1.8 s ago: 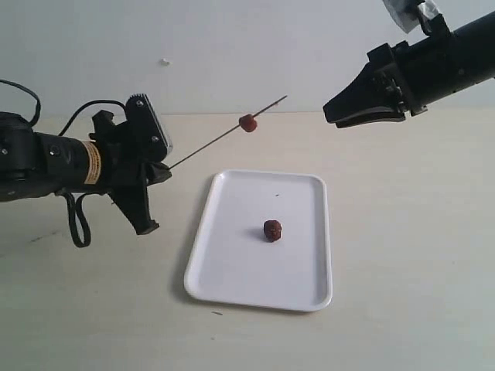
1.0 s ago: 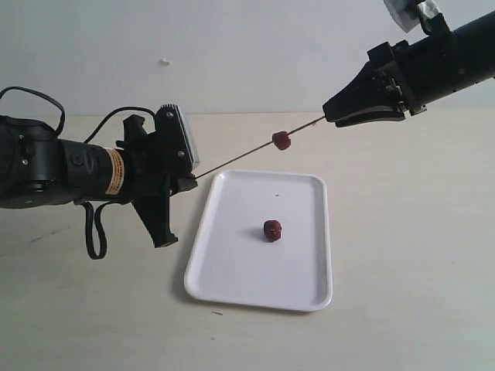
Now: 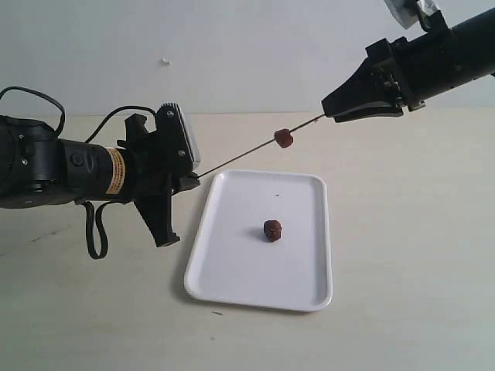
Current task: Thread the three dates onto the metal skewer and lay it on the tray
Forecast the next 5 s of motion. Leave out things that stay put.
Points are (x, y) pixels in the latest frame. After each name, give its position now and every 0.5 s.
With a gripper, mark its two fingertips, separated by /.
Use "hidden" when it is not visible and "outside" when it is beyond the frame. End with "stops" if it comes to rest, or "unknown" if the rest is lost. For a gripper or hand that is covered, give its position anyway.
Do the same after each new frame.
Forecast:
thin metal skewer: (237, 158) (237, 158) (238, 157) (239, 157) (238, 157) (238, 156) (237, 156) (241, 153) (246, 149) stops
dark red date: (283, 138) (284, 139) (285, 139) (286, 138) (286, 137) (284, 137) (283, 136) (287, 131) (290, 127) (289, 126) (284, 124)
robot's left gripper: (197, 182)/(197, 184) (197, 182)/(197, 184) (197, 182)/(198, 183) (198, 181)/(199, 183) (200, 180)/(200, 182) (199, 180)/(200, 182) (195, 181)/(196, 183) (199, 180)/(199, 181) (208, 175)/(208, 177) (213, 173)/(214, 175) (214, 172)/(215, 174)
robot's right gripper: (320, 111)/(330, 117) (321, 109)/(331, 115) (331, 106)/(341, 113) (327, 107)/(337, 114) (327, 107)/(336, 114) (326, 106)/(336, 113) (325, 106)/(335, 113) (305, 113)/(314, 119) (304, 113)/(314, 119) (285, 119)/(296, 125) (282, 116)/(305, 127)

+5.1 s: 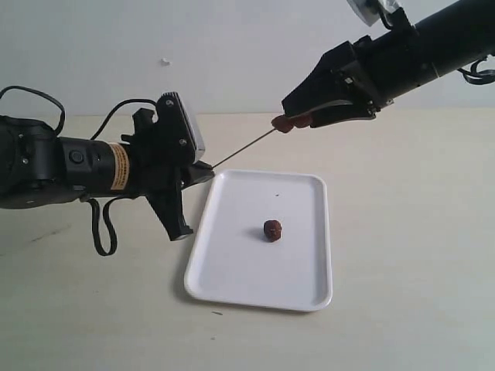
thin metal skewer: (244, 148) (210, 121) (166, 118) (122, 114) (121, 115) (122, 113) (124, 110) (125, 109) (126, 108) (127, 107) (136, 110)
dark red date: (282, 124) (238, 91) (188, 79) (138, 67) (136, 66) (136, 65) (138, 63) (138, 62) (138, 60) (139, 60) (152, 63)
dark red date: (302, 118) (254, 80) (200, 66) (145, 52) (143, 52) (143, 50) (145, 47) (145, 46) (145, 45) (145, 44) (159, 49)
dark red date: (272, 230) (272, 230) (272, 230) (272, 230) (272, 230) (272, 230) (272, 230) (271, 230) (270, 230) (269, 230) (292, 205)
robot's left gripper: (211, 174)/(212, 175) (181, 158)/(182, 159) (136, 150)/(138, 151) (117, 149)/(118, 150) (117, 149)/(118, 150) (117, 149)/(118, 150) (123, 144)/(124, 145) (123, 144)/(124, 145) (123, 144)/(125, 145) (124, 144)/(125, 144) (132, 147)/(133, 147)
robot's right gripper: (282, 110)/(305, 122) (337, 93)/(370, 91) (275, 221)/(313, 200) (246, 240)/(289, 231) (253, 224)/(298, 219) (241, 226)/(284, 225) (246, 235)/(285, 234) (250, 238)/(289, 237) (257, 238)/(282, 237) (259, 238)/(280, 237) (281, 213)/(300, 209)

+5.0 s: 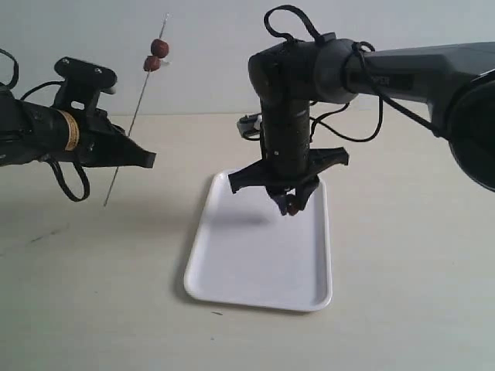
thin metal skewer: (136, 110) (138, 135) (195, 178) (233, 203) (262, 217) (286, 208) (293, 196) (291, 193) stops
dark red date: (152, 63) (159, 88) (224, 130) (267, 152) (294, 165) (310, 157) (314, 145) (310, 143) (305, 144) stops
dark red date: (159, 49) (168, 74) (234, 117) (278, 139) (305, 152) (318, 144) (321, 131) (317, 130) (311, 130) (309, 132) (309, 134)
dark red date: (292, 205) (339, 161) (340, 129) (332, 110) (324, 104) (321, 104) stops
robot's left gripper: (132, 147)/(133, 147) (132, 167)/(133, 168) (186, 206)/(187, 207) (224, 239)/(225, 240) (246, 266)/(247, 267) (282, 242)/(283, 242) (291, 220)/(293, 220) (290, 228)/(292, 228) (287, 221)/(289, 222) stops
robot's right gripper: (281, 213)/(300, 209) (329, 167)/(348, 162) (335, 131)/(352, 128) (322, 113)/(340, 111) (315, 106)/(332, 104) stops

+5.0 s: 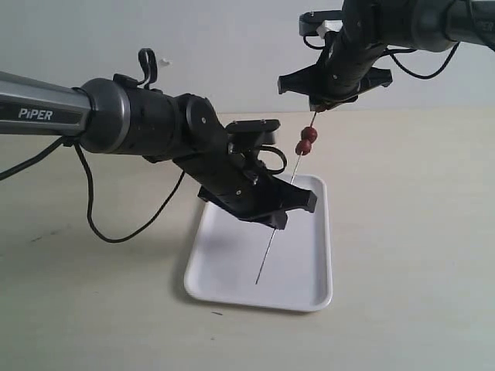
thin metal skewer: (288, 194) (294, 192) (298, 188) (297, 202) (299, 196) (299, 192) (299, 187) (299, 180) (299, 176) (298, 172) (297, 171)
dark red date: (303, 147) (309, 145) (313, 141) (312, 154) (315, 148) (314, 145) (312, 140) (311, 135) (310, 131) (308, 134) (305, 134)
dark red date: (309, 134) (315, 132) (318, 128) (318, 141) (320, 136) (319, 132) (317, 128) (316, 122) (314, 118) (312, 121) (308, 122)
robot's left gripper: (285, 224)/(287, 224) (292, 223)/(294, 223) (297, 219)/(298, 219) (295, 232)/(297, 233) (297, 225)/(299, 225) (297, 224)/(299, 224) (297, 218)/(298, 218) (296, 209)/(298, 209) (296, 204)/(298, 204) (296, 200)/(298, 200) (297, 199)/(298, 199)
robot's right gripper: (311, 107)/(328, 106) (312, 108)/(329, 107) (313, 108)/(330, 107) (313, 109)/(330, 108) (315, 108)/(332, 106) (316, 108)/(333, 106) (315, 106)/(332, 104) (313, 107)/(330, 105) (310, 108)/(327, 108) (307, 113)/(324, 113) (301, 113)/(330, 113)

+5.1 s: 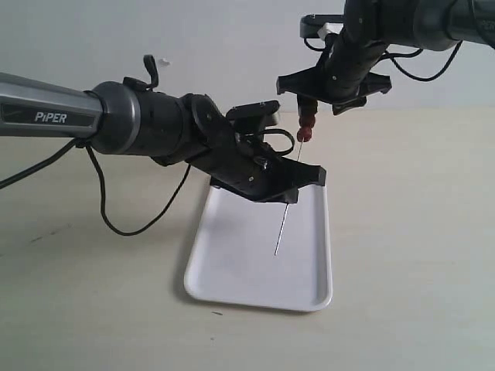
thin metal skewer: (296, 171) (295, 178) (289, 198) (275, 222) (264, 236) (259, 241) (250, 241) stops
dark red date: (304, 134) (306, 142) (302, 162) (287, 183) (273, 195) (270, 200) hidden hidden (255, 201) stops
dark red date: (307, 121) (310, 129) (307, 149) (290, 170) (275, 182) (272, 187) hidden hidden (258, 189) stops
dark red date: (310, 107) (313, 113) (310, 135) (293, 157) (277, 170) (271, 175) (265, 177) (261, 178) stops
robot's left gripper: (297, 199)/(298, 199) (296, 202)/(297, 202) (287, 226)/(289, 226) (271, 252)/(272, 251) (271, 254)/(273, 254) (264, 267)/(266, 267) (241, 236)/(278, 229) (223, 199)/(244, 197) (68, 137)/(69, 137) outside outside
robot's right gripper: (299, 113)/(334, 112) (304, 81)/(344, 82) (349, 62)/(396, 55) (390, 94)/(434, 84) (405, 102)/(453, 93) (404, 99)/(452, 90) (403, 99)/(451, 90) (408, 83)/(450, 75) (447, 53)/(448, 53) (470, 150)/(471, 150) (470, 157)/(471, 157)

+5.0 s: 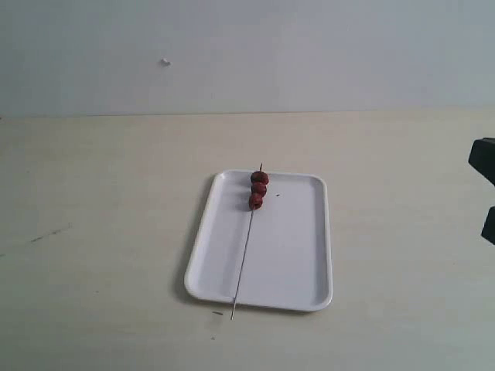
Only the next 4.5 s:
robot's right gripper: (470, 157)/(471, 157) outside outside stops

